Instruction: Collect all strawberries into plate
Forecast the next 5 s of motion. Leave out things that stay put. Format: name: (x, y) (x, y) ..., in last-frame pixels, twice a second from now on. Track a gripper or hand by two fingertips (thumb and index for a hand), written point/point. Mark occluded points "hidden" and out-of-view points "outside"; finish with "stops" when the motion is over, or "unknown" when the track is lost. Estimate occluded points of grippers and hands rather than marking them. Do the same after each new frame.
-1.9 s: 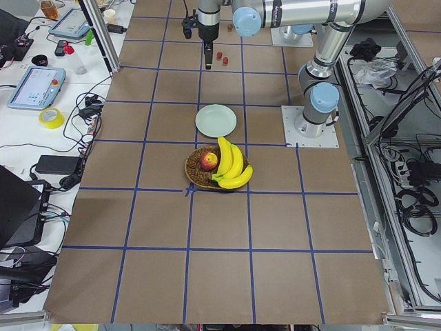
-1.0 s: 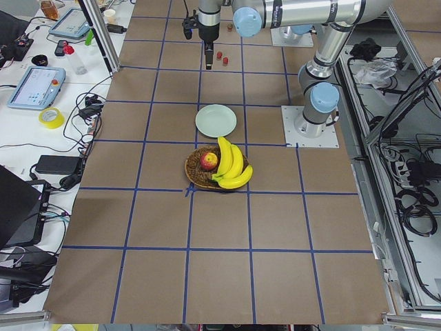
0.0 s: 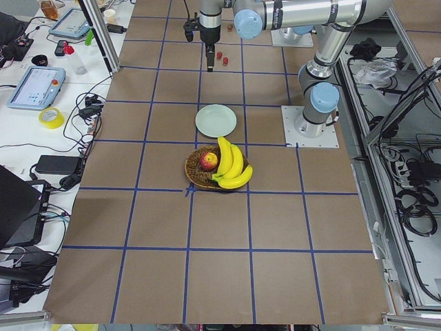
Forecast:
red strawberry: (225, 61) (225, 61) (225, 61) (225, 61) (225, 61) (225, 61) (225, 61) (224, 65) (222, 71) (220, 77) (219, 81)
human hand: outside outside (22, 28)/(23, 32) (19, 28)/(19, 32) (13, 28)/(11, 32) (7, 28)/(4, 32) stops
robot's right gripper: outside outside (212, 17)/(222, 9) (214, 45)/(226, 39) (223, 59)/(234, 53) (221, 62)/(231, 56) (221, 64)/(228, 60) (221, 63)/(224, 61) (217, 68)/(218, 66) (219, 83)/(219, 80) (218, 84)/(218, 80)

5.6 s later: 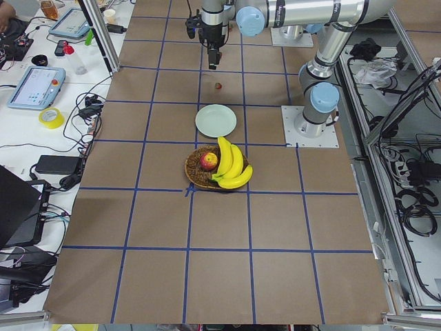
red strawberry: hidden hidden hidden (219, 55) (219, 55) (221, 61) (222, 69) (224, 75) (223, 79) stops
robot's right gripper: (214, 71)/(212, 62) (207, 50)/(205, 41) (217, 52)/(212, 44) (221, 57)/(215, 49) (224, 60)/(218, 53) (220, 58)/(218, 55) (220, 65)/(219, 62) (225, 80)/(225, 76) (221, 81)/(222, 73) (210, 46)/(212, 37) (210, 23)/(215, 13)

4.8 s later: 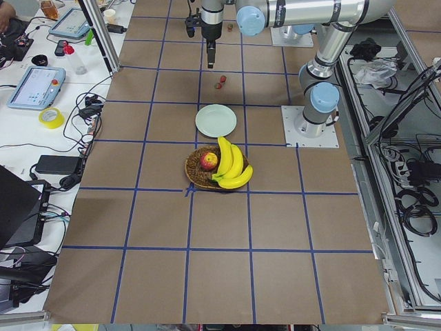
red strawberry: (229, 27) (229, 27) (229, 27) (229, 27) (229, 27) (229, 27) (229, 27) hidden hidden hidden (209, 72)
robot's right gripper: (209, 28)/(212, 18) (214, 21)/(219, 11) (218, 23)/(225, 15) (223, 28)/(230, 20) (225, 30)/(232, 23) (227, 31)/(230, 28) (228, 31)/(231, 29) (225, 32)/(226, 29) (218, 47)/(218, 44) (210, 69)/(210, 66) (207, 77)/(207, 74)

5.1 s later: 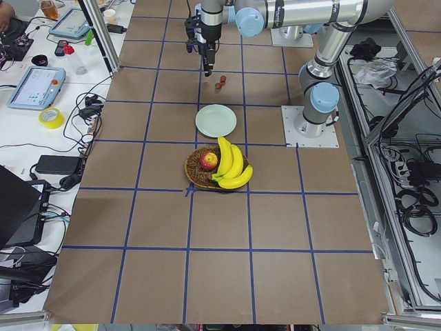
human hand: (6, 28)/(2, 32) (6, 28)/(2, 32) (6, 28)/(2, 32) (6, 28)/(2, 32) (6, 28)/(2, 32) (6, 28)/(2, 32) (6, 28)/(2, 32) (6, 28)/(2, 32) (7, 28)/(11, 36) (17, 25)/(21, 32) (29, 22)/(30, 25)
robot's left gripper: (210, 70)/(209, 56) (210, 70)/(209, 56) (210, 70)/(209, 56) (210, 70)/(210, 56) (210, 70)/(209, 56) (209, 72)/(208, 58) (205, 74)/(205, 60) (207, 76)/(207, 62) (207, 78)/(207, 64) (206, 81)/(206, 68) (207, 84)/(208, 72)
robot's right gripper: (207, 77)/(207, 74) (210, 79)/(210, 76) (210, 79)/(211, 73) (210, 66)/(211, 58) (209, 23)/(209, 16) outside outside outside outside outside outside

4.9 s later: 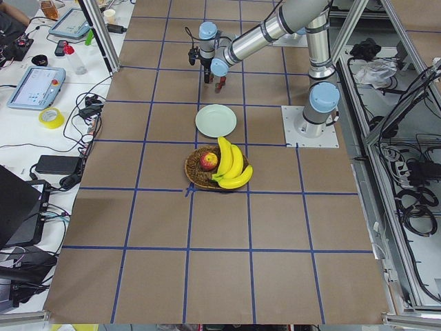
red strawberry: (210, 77) (209, 75) (208, 73) (206, 86) (205, 103) (207, 116) (217, 121) (227, 126) stops
human hand: (28, 22)/(30, 26) (30, 20)/(33, 20) (32, 17)/(36, 13) (31, 18)/(35, 13) (29, 20)/(33, 15) stops
robot's left gripper: (207, 83)/(208, 71) (209, 83)/(210, 74) (208, 78)/(208, 74) (199, 79)/(199, 75) (198, 102)/(198, 97) (208, 124)/(208, 119) (213, 129)/(212, 122) (205, 122)/(204, 109) (203, 99)/(201, 86) (214, 92)/(211, 79) (219, 94)/(217, 81)

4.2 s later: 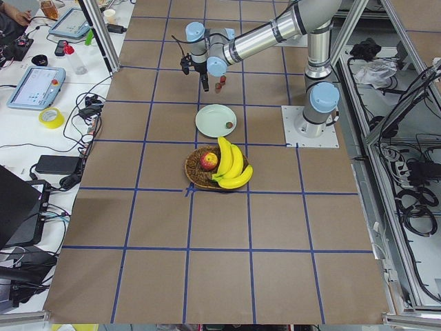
red strawberry: (218, 85) hidden hidden hidden hidden (201, 99) (209, 111) (207, 120) (206, 129) stops
human hand: (28, 19)/(31, 13) (28, 19)/(31, 15) (28, 20)/(32, 16) (27, 21)/(31, 19) (26, 22)/(30, 22) (27, 23)/(31, 23) (50, 15)/(56, 11) (44, 15)/(49, 11) (39, 15)/(43, 11) (46, 10)/(52, 7) (51, 10)/(58, 7)
robot's left gripper: (207, 92)/(204, 79) (218, 93)/(215, 80) (220, 93)/(218, 83) (218, 91)/(217, 86) (204, 89)/(203, 84) (202, 104)/(203, 100) (210, 115)/(209, 110) (211, 119)/(210, 110) (207, 118)/(205, 106) (206, 96)/(205, 83) (213, 83)/(208, 70)

